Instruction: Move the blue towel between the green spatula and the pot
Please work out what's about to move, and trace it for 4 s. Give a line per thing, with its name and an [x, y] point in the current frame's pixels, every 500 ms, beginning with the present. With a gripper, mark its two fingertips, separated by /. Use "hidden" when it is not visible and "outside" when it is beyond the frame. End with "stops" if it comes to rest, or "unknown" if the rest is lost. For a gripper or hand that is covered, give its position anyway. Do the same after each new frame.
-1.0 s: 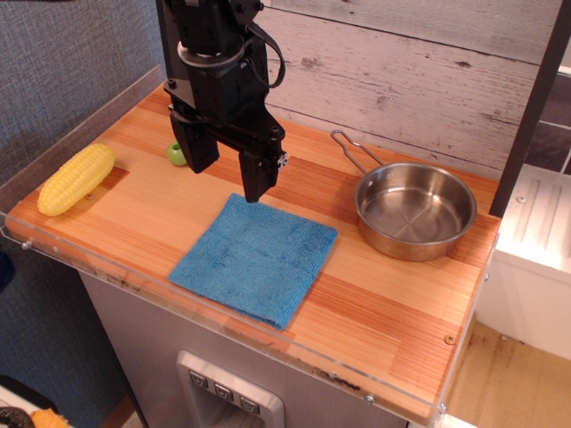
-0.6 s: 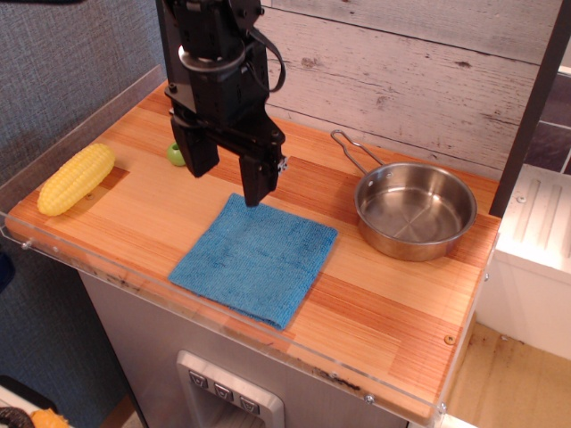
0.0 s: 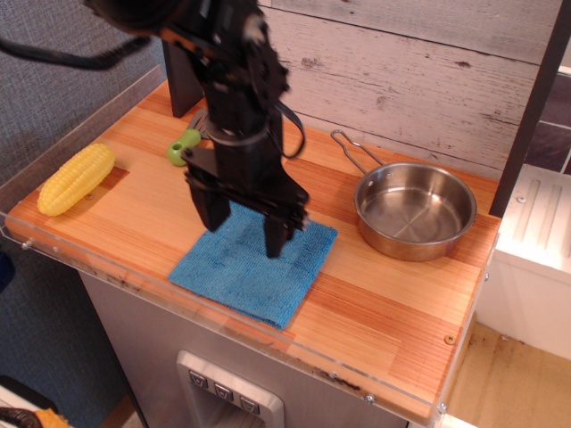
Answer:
blue towel: [255, 259] [251, 255] [247, 252] [258, 218] [276, 179] [285, 168] [295, 157] [300, 161] [300, 161]
black robot gripper: [214, 229]/[273, 256] [209, 244]/[266, 270] [204, 259]/[259, 284] [218, 225]/[271, 245] [238, 186]/[288, 203] [249, 160]/[298, 177] [260, 133]/[309, 152] [255, 92]/[309, 111] [212, 113]/[269, 134]

